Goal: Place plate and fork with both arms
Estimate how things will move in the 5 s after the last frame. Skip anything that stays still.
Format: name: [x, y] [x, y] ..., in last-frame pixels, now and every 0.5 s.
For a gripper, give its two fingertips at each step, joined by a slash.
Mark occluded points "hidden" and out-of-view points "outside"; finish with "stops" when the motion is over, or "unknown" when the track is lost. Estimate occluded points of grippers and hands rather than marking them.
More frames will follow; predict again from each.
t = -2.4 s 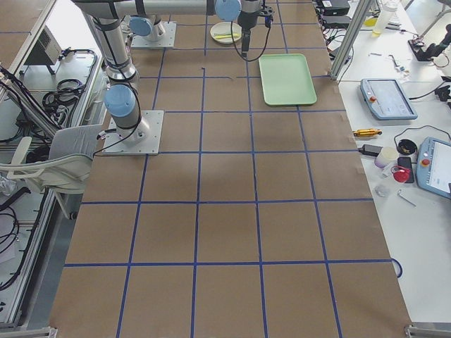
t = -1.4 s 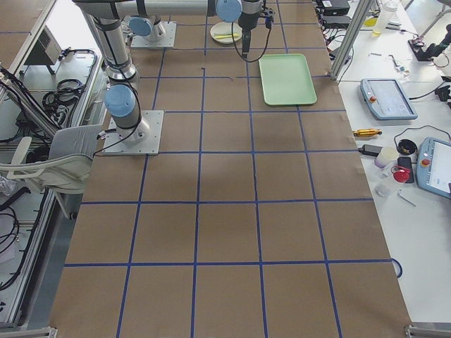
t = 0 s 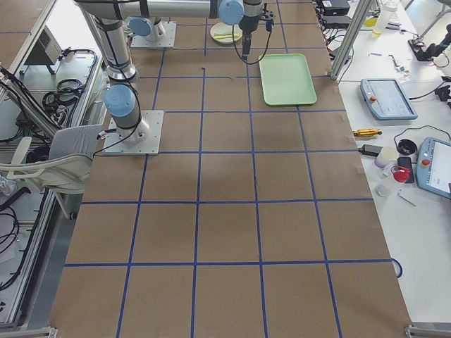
left gripper: [245, 60]/[245, 57] [244, 61]/[244, 58] [244, 62]/[244, 60] [244, 64]/[244, 62] [245, 66]/[245, 64] stops

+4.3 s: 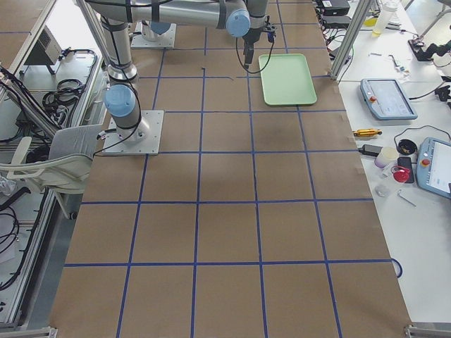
cream round plate: hidden hidden [290, 54] [289, 59] [287, 70] [285, 73] [284, 75] stops
yellow plastic fork: hidden hidden [290, 60] [288, 65] [286, 75] [285, 78] [284, 81] stops
pale green spoon: hidden hidden [286, 56] [285, 61] [283, 71] [282, 74] stops
left gripper: [247, 69]/[247, 66] [247, 69]/[247, 66] [247, 69]/[247, 66] [247, 69]/[247, 66] [247, 69]/[247, 66] [249, 69]/[249, 66] [251, 68]/[251, 66] [262, 71]/[262, 68] [279, 74]/[279, 71] [284, 79]/[284, 75] [284, 83]/[284, 79]
right gripper: outside outside [285, 45]/[285, 42] [284, 50]/[284, 47] [283, 60]/[283, 57] [283, 62]/[283, 58] [283, 62]/[283, 58] outside outside outside [254, 10]/[254, 6]

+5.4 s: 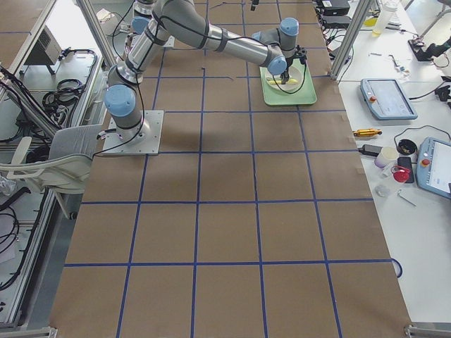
yellow plastic fork: [283, 82] [283, 82] [284, 81] [287, 77] [291, 72] [292, 76] [290, 88] [289, 95] stops
left gripper: [284, 84]/[284, 81] [283, 85]/[283, 82] [283, 86]/[283, 82] [286, 80]/[286, 77] [288, 74]/[288, 72] [289, 78]/[289, 76] [289, 89]/[289, 87] [284, 92]/[284, 89] [274, 79]/[274, 76] [263, 66]/[263, 63] [255, 57]/[255, 53]

